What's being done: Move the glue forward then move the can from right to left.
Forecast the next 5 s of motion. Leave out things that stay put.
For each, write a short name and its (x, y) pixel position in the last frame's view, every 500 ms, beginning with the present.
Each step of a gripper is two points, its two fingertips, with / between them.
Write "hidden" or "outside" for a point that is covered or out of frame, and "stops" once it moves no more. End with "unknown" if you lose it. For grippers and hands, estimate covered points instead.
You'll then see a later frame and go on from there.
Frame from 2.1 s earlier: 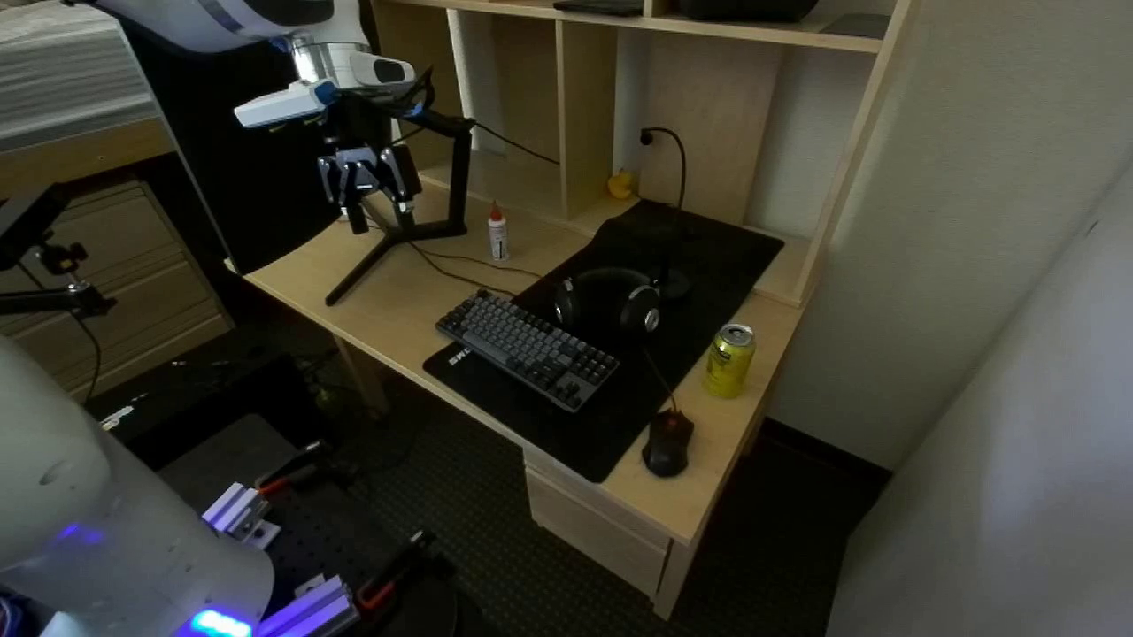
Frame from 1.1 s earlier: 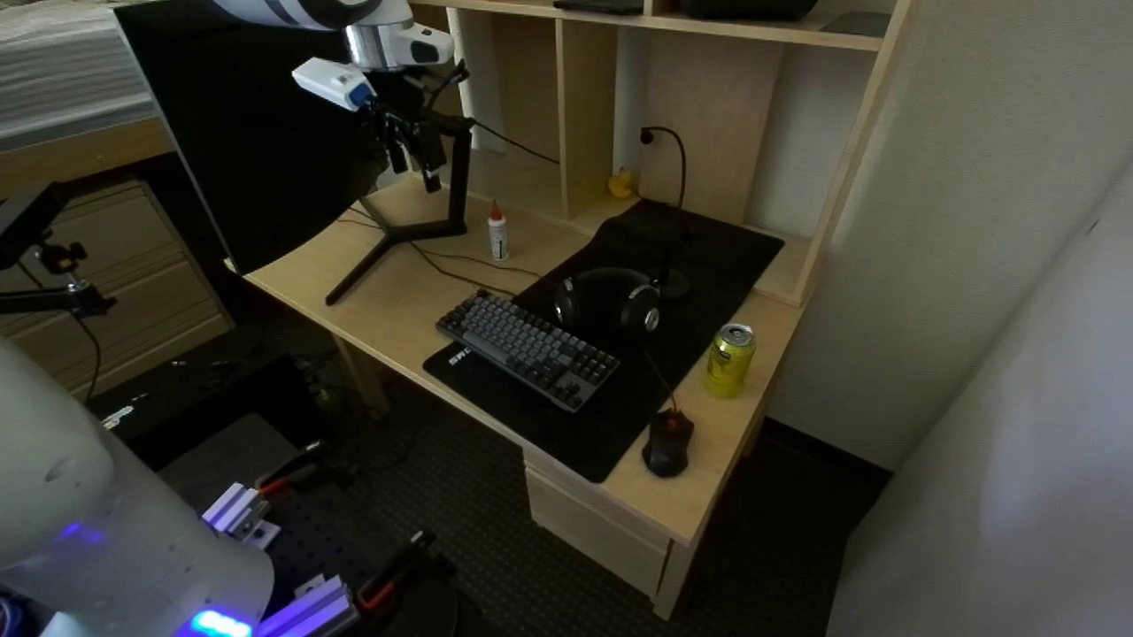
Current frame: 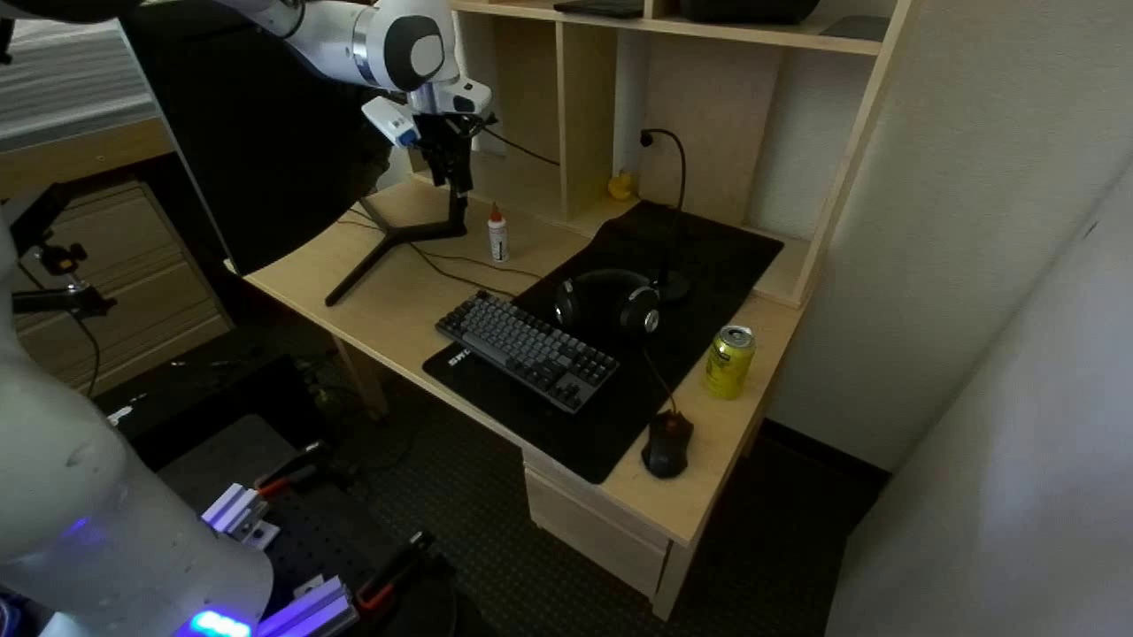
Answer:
white glue bottle with orange cap: (498, 234) (498, 234) (498, 234) (498, 234) (498, 234) (498, 234) (498, 234) (498, 234) (496, 226) (495, 217) (494, 209)
gripper: (463, 204)/(441, 184) (487, 211)/(471, 187) (500, 209)/(487, 185) (507, 219)/(495, 194) (507, 228)/(496, 204) (507, 229)/(497, 205) (508, 230)/(498, 206) (503, 233)/(494, 209) (501, 234)/(493, 212) (508, 228)/(504, 216) (502, 209)/(497, 197)

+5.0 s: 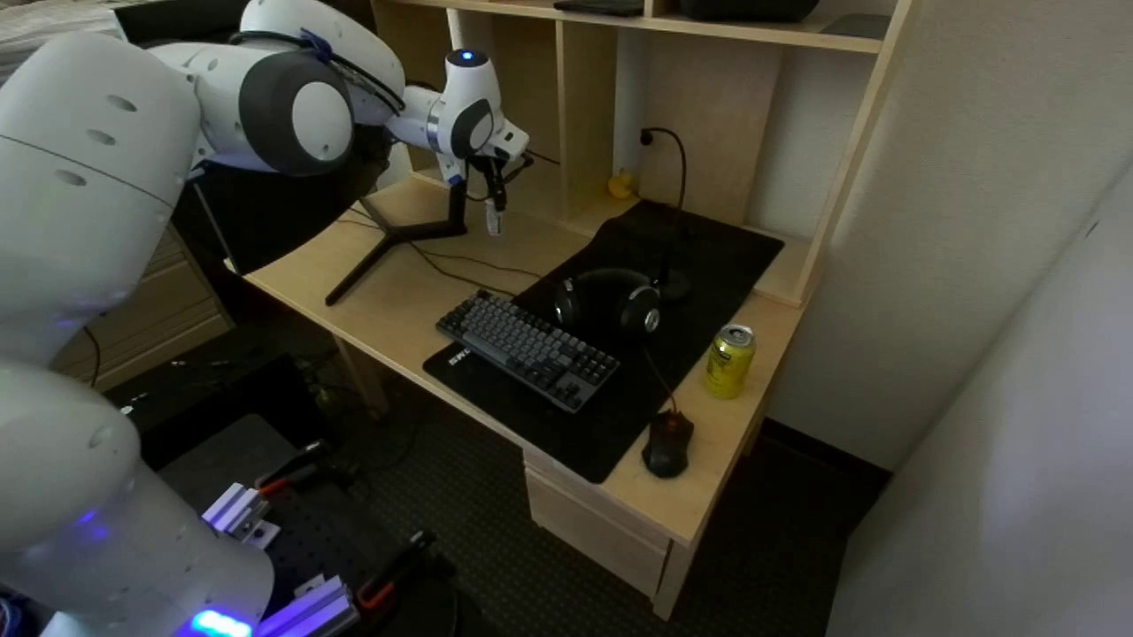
white glue bottle with orange cap: (494, 209) (441, 190) (403, 185) (388, 215) (393, 249) (417, 249) (402, 246) stops
gripper: (502, 209)/(497, 197) (453, 159)/(443, 146) (412, 186)/(398, 171) (406, 213)/(390, 201) (404, 246)/(387, 239) (430, 241)/(414, 234) (411, 237)/(394, 232) stops

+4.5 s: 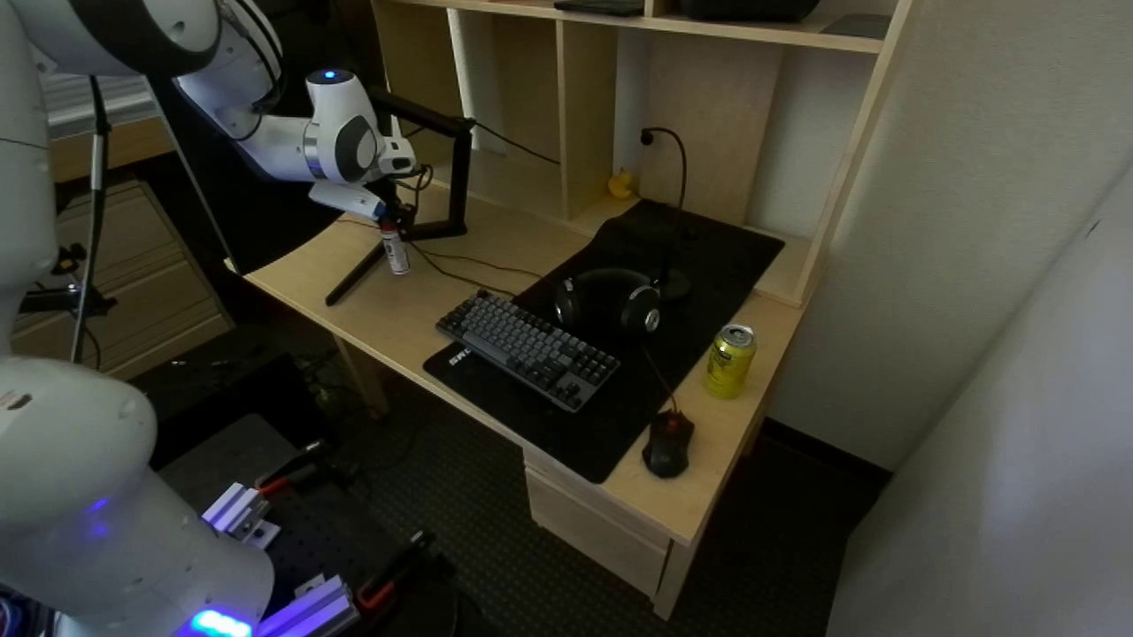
white glue bottle with orange cap: (393, 246) (393, 246) (393, 248) (401, 243) (411, 204) (417, 217) (419, 245) (417, 252) (430, 255) stops
gripper: (404, 236)/(388, 231) (404, 236)/(388, 230) (405, 238)/(389, 232) (412, 234)/(397, 227) (424, 176)/(408, 170) (428, 212)/(412, 206) (420, 233)/(405, 225) (421, 244)/(405, 237) (441, 245)/(424, 240) stops

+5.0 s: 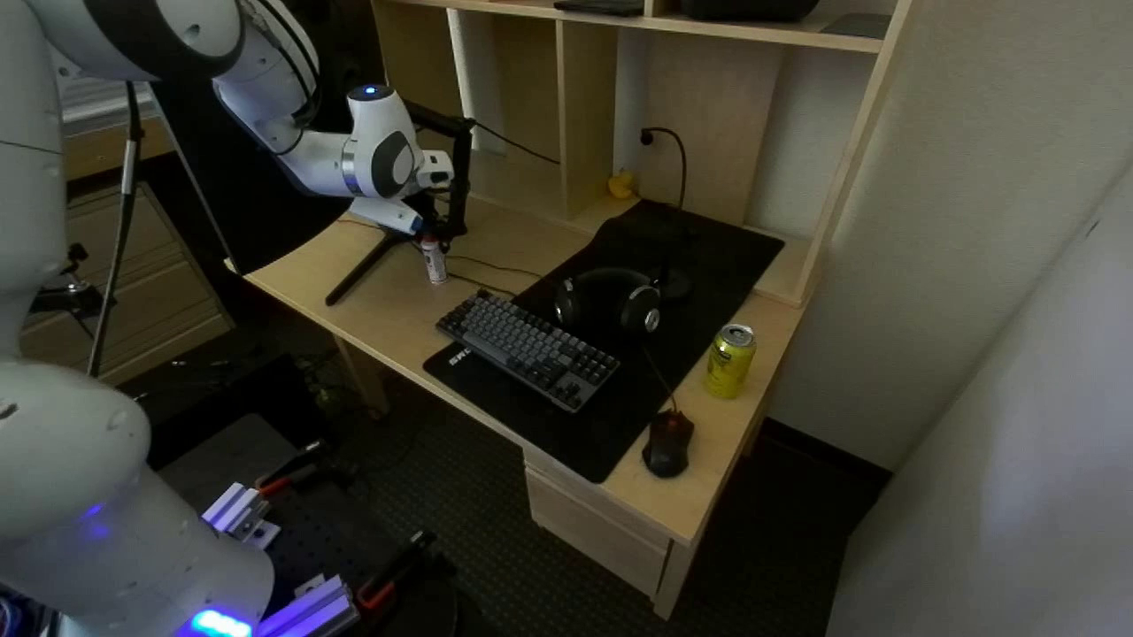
gripper: (445, 248)/(421, 240) (459, 246)/(426, 238) (406, 167)/(368, 160) (444, 106)/(410, 98) (480, 126)/(454, 113) (606, 193)/(589, 170) (616, 218)/(607, 195) (700, 295)/(705, 261) (695, 302)/(713, 270) (711, 330)/(744, 304) (710, 335)/(743, 310)

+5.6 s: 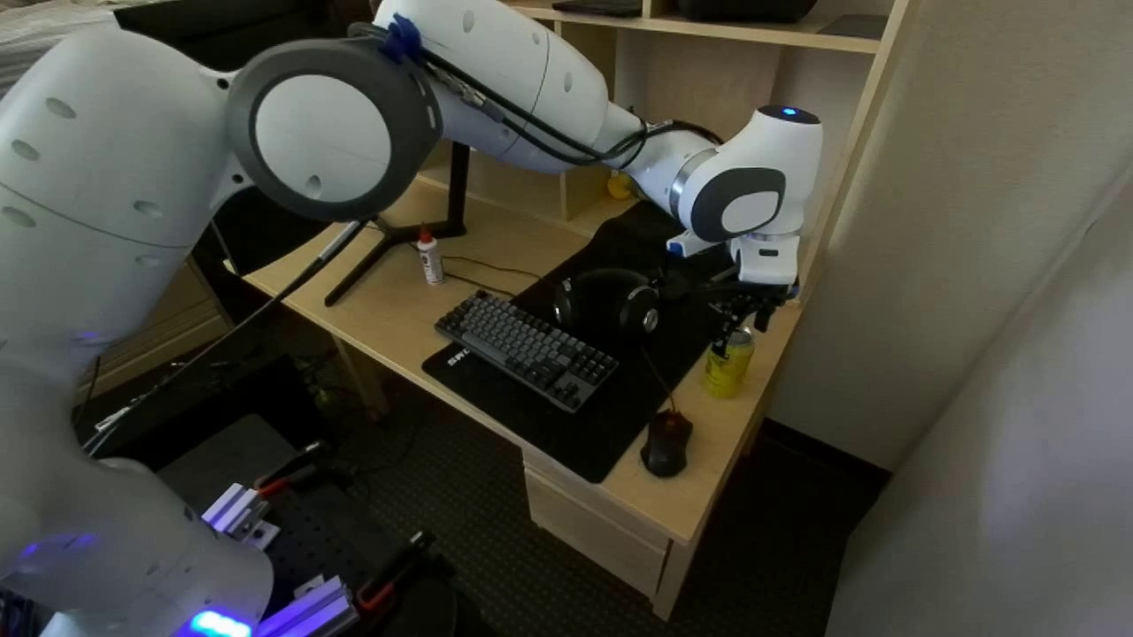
yellow soda can: (729, 361) (731, 360) (734, 357) (739, 350) (736, 311) (721, 276) (660, 255) (576, 246) (491, 246) (406, 246) (386, 254)
gripper: (722, 354)/(759, 330) (722, 351)/(758, 327) (722, 353)/(755, 330) (726, 352)/(750, 335) (729, 316)/(748, 295) (709, 261)/(719, 237) (672, 264)/(676, 241) (568, 232)/(564, 210) (527, 236)/(521, 215) (412, 246)/(397, 225) (403, 250)/(387, 229)

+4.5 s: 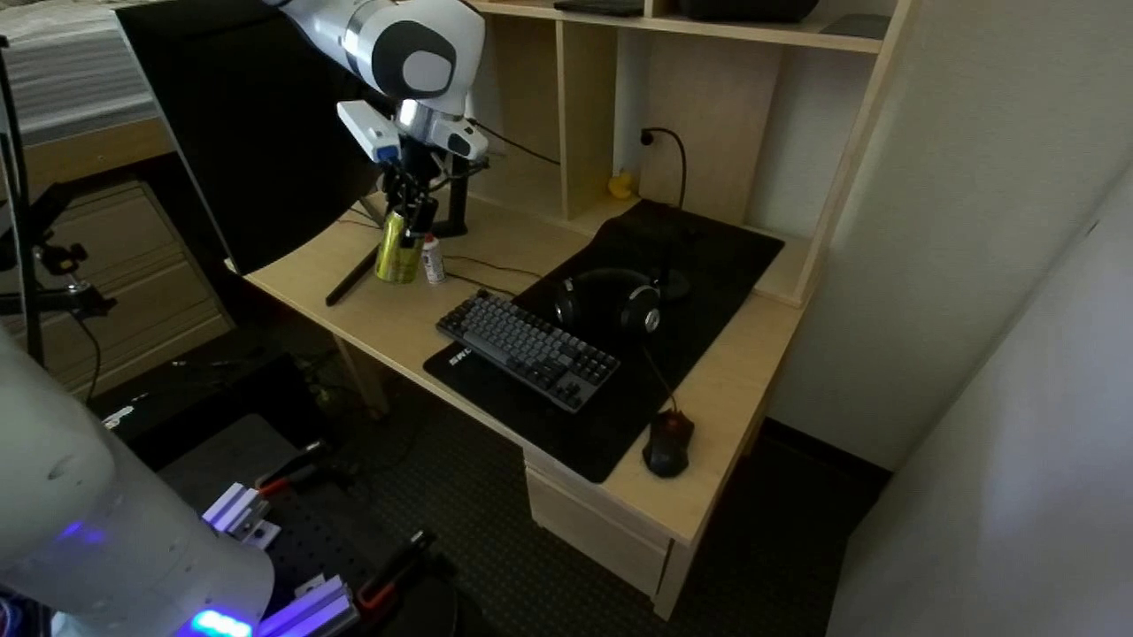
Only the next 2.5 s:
yellow soda can: (400, 246) (385, 255) (398, 270) (413, 278) (426, 280) (438, 283)
gripper: (409, 246)/(394, 225) (400, 251)/(384, 231) (395, 273)/(373, 258) (414, 278)/(393, 263) (440, 280)/(418, 269) (445, 279)/(422, 267)

